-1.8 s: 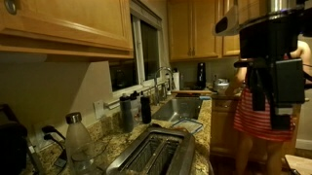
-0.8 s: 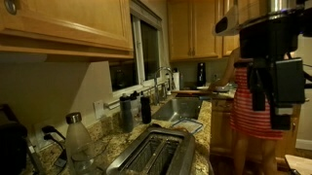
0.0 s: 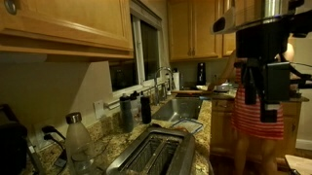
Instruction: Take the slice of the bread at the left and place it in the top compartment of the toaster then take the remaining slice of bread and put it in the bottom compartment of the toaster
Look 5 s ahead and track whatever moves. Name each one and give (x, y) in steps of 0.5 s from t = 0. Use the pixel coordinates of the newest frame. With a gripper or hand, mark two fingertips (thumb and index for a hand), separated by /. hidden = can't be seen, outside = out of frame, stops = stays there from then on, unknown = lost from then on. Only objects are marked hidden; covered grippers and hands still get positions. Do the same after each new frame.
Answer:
hand on the right: outside outside (273, 88)/(277, 91) (267, 89)/(271, 92) outside outside outside outside outside outside outside
gripper: (250, 104)/(266, 120) (240, 98)/(252, 113) (237, 102)/(243, 115) (235, 101)/(241, 114) (232, 100)/(241, 114) (225, 95)/(234, 108) (218, 98)/(221, 109) (215, 104)/(219, 115) (212, 104)/(217, 115) (204, 106)/(208, 116) (203, 106)/(207, 116)

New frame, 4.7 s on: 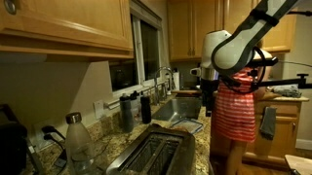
gripper: (204, 106)/(207, 116) (201, 107)/(204, 117) (198, 111)/(201, 122) (197, 117)/(200, 128) (192, 118)/(195, 129) (186, 122)/(190, 134) (187, 125)/(191, 137) (186, 126)/(190, 138) (186, 130)/(188, 138) (186, 134)/(187, 136) (185, 132)/(186, 134)

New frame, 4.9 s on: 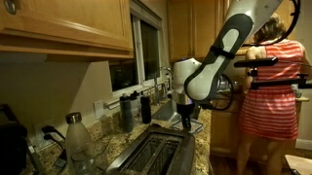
bread slice: (179, 134) (176, 133) (172, 131) (171, 132) (166, 131) (163, 126) (161, 117) (160, 109) (159, 107) (157, 105) (154, 107)
gripper: (185, 133)/(186, 135) (182, 129)/(183, 131) (179, 125)/(179, 127) (178, 128)/(178, 130) (173, 126)/(173, 128) (171, 122)/(170, 124) (169, 113)/(168, 114) (168, 102)/(168, 104) (166, 97)/(166, 99) (164, 96)/(164, 98) (163, 99)/(164, 100)

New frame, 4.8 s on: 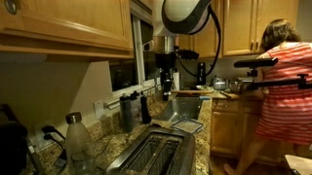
bread slice: (156, 104) (152, 112) (148, 120) (147, 126) (152, 132) (152, 151) (142, 166) stops
hand on the left: outside outside outside (295, 128)/(292, 133) (295, 129)/(292, 133) (295, 129)/(292, 133) (296, 128)/(292, 132) (296, 124)/(293, 128) (288, 115)/(284, 118) (250, 93)/(244, 95) (253, 93)/(248, 95)
gripper: (165, 98)/(165, 100) (160, 100)/(162, 101) (153, 107)/(155, 108) (155, 114)/(157, 116) (159, 117)/(162, 118) (158, 120)/(165, 122) (155, 115)/(171, 120) (158, 104)/(171, 111) (166, 99)/(171, 107) (176, 100)/(175, 109) (185, 102)/(182, 111)

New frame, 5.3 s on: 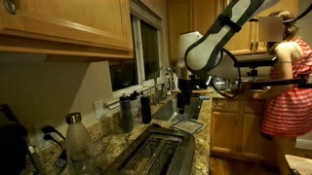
bread slice: (157, 129) (157, 129) (157, 129) (157, 129) (157, 129) (158, 130) (159, 130) (160, 130) (161, 130) (162, 127) (160, 121)
hand on the left: (256, 94)/(253, 96) (249, 91)/(245, 94) (243, 87)/(239, 90) (245, 81)/(242, 83) (244, 83)/(240, 86) (240, 84)/(236, 86) (236, 84)/(232, 87) (236, 87)/(232, 90) (236, 81)/(232, 84) (240, 78)/(237, 80) (239, 80)/(236, 83)
gripper: (187, 104)/(182, 113) (182, 112)/(175, 120) (181, 113)/(174, 121) (180, 118)/(174, 127) (180, 123)/(174, 132) (177, 128)/(174, 132) (176, 130)/(175, 131) (174, 129)/(174, 130) (171, 127)/(171, 128) (167, 121)/(166, 122) (163, 116)/(162, 117)

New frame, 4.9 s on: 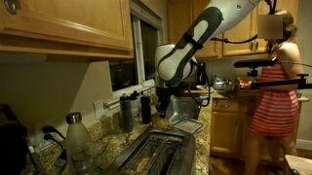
bread slice: (160, 122) (156, 117) (151, 112) (148, 109) (145, 106) (147, 108) (149, 112) (147, 116) (142, 122) (147, 127) (148, 128)
hand on the left: (242, 79)/(239, 82) (218, 88)/(215, 91) (195, 98)/(192, 101) (180, 95)/(177, 99) (166, 93)/(162, 97) (181, 95)/(178, 100) (189, 98)/(186, 104) (191, 99)/(186, 105) (191, 99)/(187, 104) (191, 99)/(187, 103) (189, 100)/(184, 105)
hand on the right: (246, 83)/(242, 86) (223, 84)/(219, 87) (199, 85)/(196, 87) outside outside (187, 94)/(182, 98) (185, 100)/(180, 104) (185, 103)/(180, 106) (182, 104)/(176, 106) stops
gripper: (163, 116)/(163, 117) (159, 111)/(159, 112) (154, 103)/(153, 104) (148, 97)/(148, 98) (147, 95)/(147, 96) (149, 94)/(149, 95) (151, 98)/(151, 99) (148, 102)/(149, 103) (142, 106)/(143, 107) (145, 111)/(146, 112) (145, 112)/(147, 113)

